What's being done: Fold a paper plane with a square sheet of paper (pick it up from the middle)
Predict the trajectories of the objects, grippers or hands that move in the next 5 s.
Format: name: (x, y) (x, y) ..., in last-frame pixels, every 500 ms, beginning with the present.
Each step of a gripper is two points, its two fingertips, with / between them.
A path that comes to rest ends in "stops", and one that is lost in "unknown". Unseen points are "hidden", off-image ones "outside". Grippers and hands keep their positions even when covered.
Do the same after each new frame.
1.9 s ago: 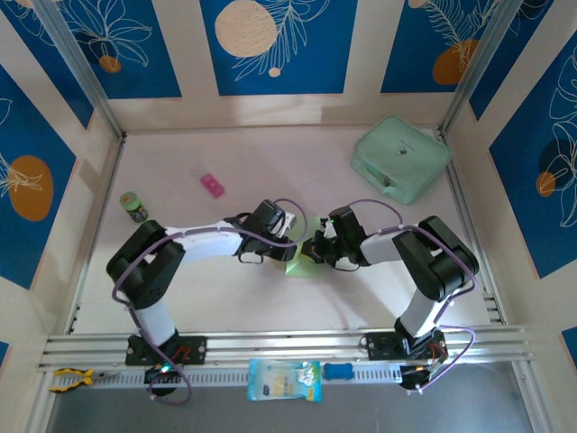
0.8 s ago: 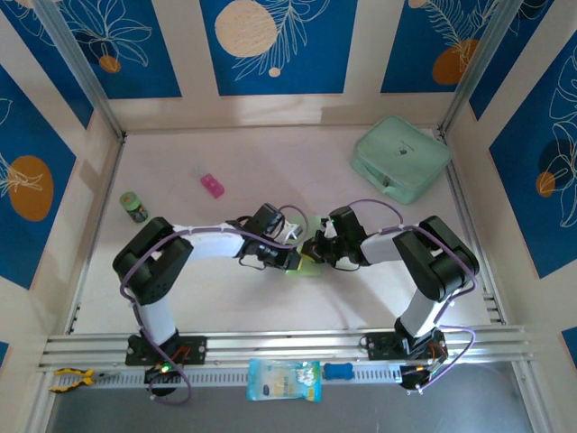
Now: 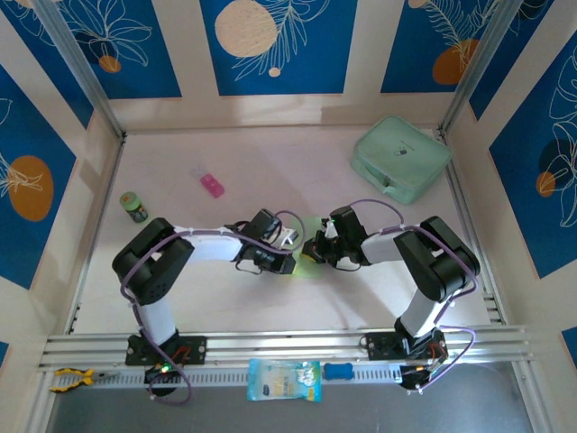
robot's left gripper: (293, 271)/(293, 271) (287, 278)/(287, 278) (300, 263)/(300, 263) (297, 268)/(297, 268) (296, 268)/(296, 269) (296, 269)/(296, 269) (296, 269)/(297, 269) (297, 269)/(297, 269) (310, 257)/(310, 257) (304, 266)/(305, 266) (295, 273)/(296, 273)
robot's right gripper: (303, 252)/(303, 253) (304, 252)/(304, 253) (304, 252)/(304, 253) (304, 253)/(304, 253) (299, 256)/(299, 256) (313, 249)/(313, 249) (328, 243)/(328, 243) (313, 252)/(313, 252) stops

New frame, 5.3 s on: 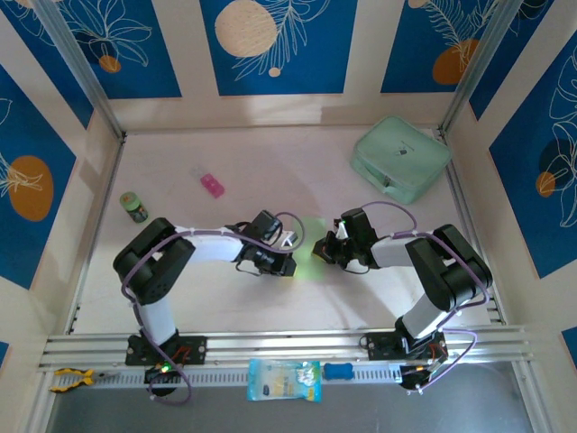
robot's left gripper: (294, 275)/(294, 275) (288, 279)/(288, 279) (300, 260)/(300, 260) (299, 266)/(299, 266) (300, 266)/(300, 266) (300, 266)/(300, 266) (303, 248)/(305, 248) (297, 258)/(298, 258) stops
robot's right gripper: (314, 252)/(314, 252) (314, 252)/(314, 252) (314, 252)/(314, 252) (312, 248)/(312, 248) (314, 253)/(314, 253) (331, 241)/(331, 241) (331, 254)/(335, 257) (320, 265)/(326, 270) (314, 266)/(323, 272) (309, 264)/(320, 271) (307, 251)/(317, 259)

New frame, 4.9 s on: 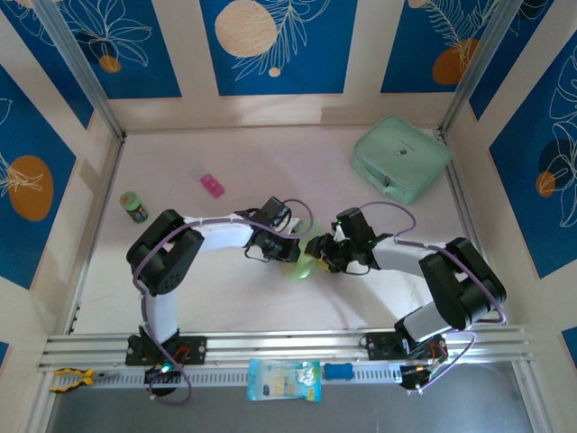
light green paper sheet: (305, 250) (305, 250) (305, 250) (305, 249) (311, 242) (323, 231) (330, 234) (297, 250) stops
robot's left gripper: (296, 260)/(297, 260) (296, 260)/(297, 260) (297, 260)/(297, 260) (296, 260)/(297, 260) (283, 242)/(291, 244) (248, 229)/(259, 230) (208, 231)/(225, 227) (196, 237)/(215, 230) (227, 243)/(241, 239) (253, 243)/(264, 238) (267, 249)/(277, 244)
robot's right gripper: (307, 253)/(317, 261) (309, 247)/(316, 254) (313, 248)/(317, 252) (314, 248)/(315, 249) (318, 238)/(318, 238) (329, 227)/(330, 228) (331, 231)/(332, 231) (276, 248)/(287, 244) (311, 243)/(316, 245) (307, 248)/(309, 249) (306, 253)/(308, 254)

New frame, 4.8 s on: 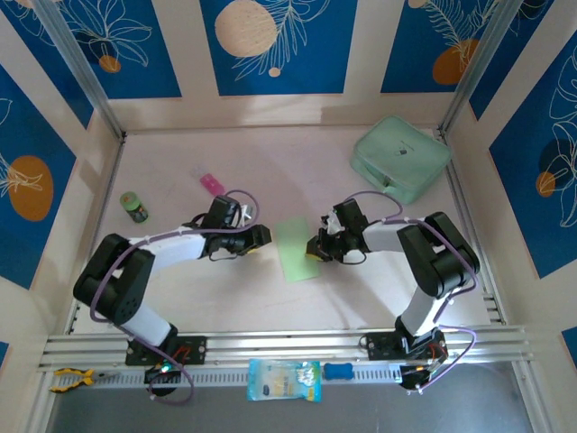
robot's left gripper: (261, 246)/(271, 241) (274, 251)/(283, 247) (279, 253)/(286, 250) (280, 253)/(287, 249) (284, 250)/(291, 247) (282, 249)/(282, 249) (276, 246)/(276, 246) stops
robot's right gripper: (306, 253)/(308, 254) (306, 252)/(307, 253) (306, 252)/(307, 253) (306, 252)/(307, 253) (306, 252)/(307, 253) (306, 250)/(313, 255) (292, 255)/(307, 251) (270, 282)/(281, 264) (274, 279)/(282, 264) (278, 271)/(284, 262) (281, 268)/(284, 263)

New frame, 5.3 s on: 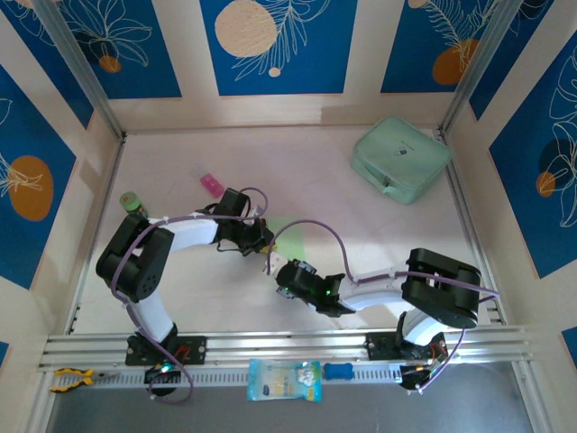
robot's left gripper: (275, 246)/(275, 246) (275, 246)/(275, 246) (272, 248)/(276, 245) (254, 241)/(266, 236) (258, 239)/(262, 238) (268, 232)/(270, 231) (277, 231)/(278, 230) (278, 239)/(279, 239) stops

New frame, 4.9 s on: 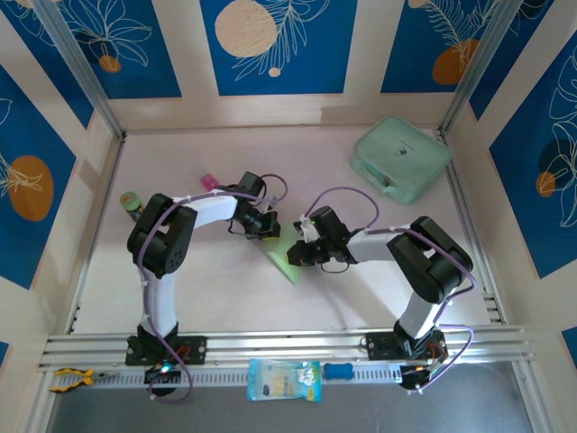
robot's left gripper: (278, 239)/(279, 239) (278, 239)/(279, 239) (278, 239)/(279, 239) (278, 239)/(279, 239) (278, 239)/(279, 239) (278, 239)/(279, 239) (278, 239)/(279, 239) (278, 239)/(279, 239) (277, 238)/(278, 238) (268, 229)/(273, 228) (278, 258)/(278, 258)

